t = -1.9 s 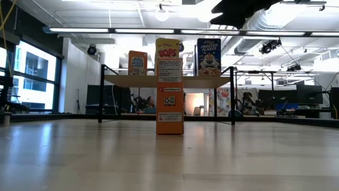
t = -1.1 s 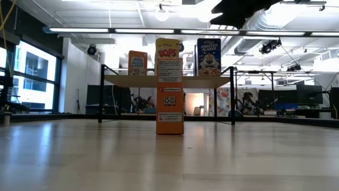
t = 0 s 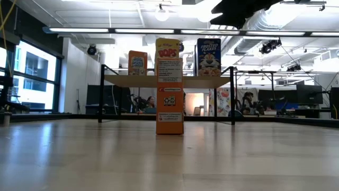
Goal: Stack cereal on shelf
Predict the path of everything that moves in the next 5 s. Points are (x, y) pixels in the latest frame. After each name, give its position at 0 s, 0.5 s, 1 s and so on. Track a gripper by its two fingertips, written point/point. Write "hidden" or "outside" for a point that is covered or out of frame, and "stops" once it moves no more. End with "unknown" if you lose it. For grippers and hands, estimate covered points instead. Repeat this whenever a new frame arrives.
orange Mini-Wheats cereal box: hidden (10, 39) (45, 38) (90, 35) (111, 36) (123, 43) (127, 51) (131, 59) stops
robot's left gripper: outside outside (54, 18)/(57, 11) (87, 21)/(89, 16) (105, 23)/(107, 20) (122, 31)/(123, 30) (127, 37)/(127, 36) (129, 47)/(128, 47) stops

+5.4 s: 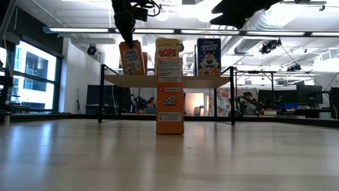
robot's left gripper: (131, 49)/(131, 48) (132, 49)/(131, 48) (133, 48)/(133, 48) (124, 38)/(125, 38) (111, 40)/(111, 39) (119, 45)/(119, 44) (123, 48)/(124, 48) (124, 47)/(124, 47) (117, 41)/(118, 40) (124, 23)/(129, 17) (136, 14)/(147, 3)

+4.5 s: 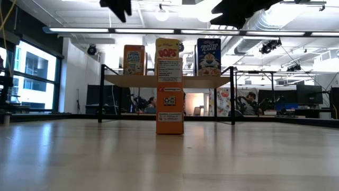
orange Mini-Wheats cereal box: (170, 97) (170, 97) (170, 97) (170, 97) (170, 97) (170, 97) (170, 97) (170, 96) (167, 93) (160, 86) (138, 54)
robot's left gripper: (124, 23)/(129, 17) (136, 14)/(147, 3) (141, 23)/(157, 10) (160, 31)/(184, 14) (164, 47)/(191, 34) (160, 53)/(190, 41) (158, 69)/(190, 61) (160, 75)/(186, 69) (164, 74)/(179, 71) (162, 70)/(172, 67) (140, 38)/(146, 34)

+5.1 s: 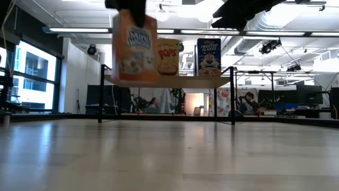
orange Mini-Wheats cereal box: (135, 49) (122, 28) (125, 35) (129, 50) (130, 58) stops
robot's left gripper: (137, 33)/(142, 29) (123, 15)/(123, 12) (127, 25)/(125, 24) (130, 39)/(128, 38) (133, 46)/(131, 45) (133, 47)/(130, 46) (133, 48)/(130, 45) (133, 48)/(130, 46) (134, 44)/(131, 42) (131, 37)/(128, 34) (121, 13)/(119, 6)

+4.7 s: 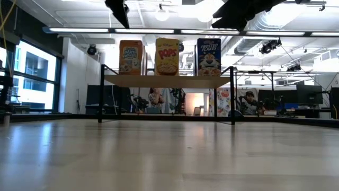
robot's left gripper: (128, 29)/(126, 25) outside (105, 3)/outside (96, 31)/(84, 21) (86, 44)/(73, 36) (85, 41)/(73, 36) (85, 44)/(73, 38) stops
robot's right gripper: (213, 17)/(212, 26) (213, 17)/(212, 26) (213, 17)/(212, 26) (213, 17)/(212, 26) (213, 17)/(212, 26) (213, 17)/(212, 26) (213, 17)/(212, 26) (213, 17)/(212, 26) outside/(224, 14) (247, 3)/(242, 18) (262, 8)/(254, 23)

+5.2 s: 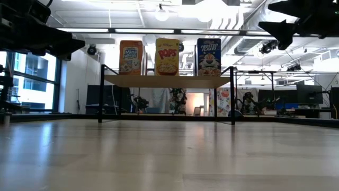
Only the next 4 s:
robot's right gripper: (267, 8)/(258, 24) (270, 21)/(260, 35) (268, 43)/(259, 55) stops

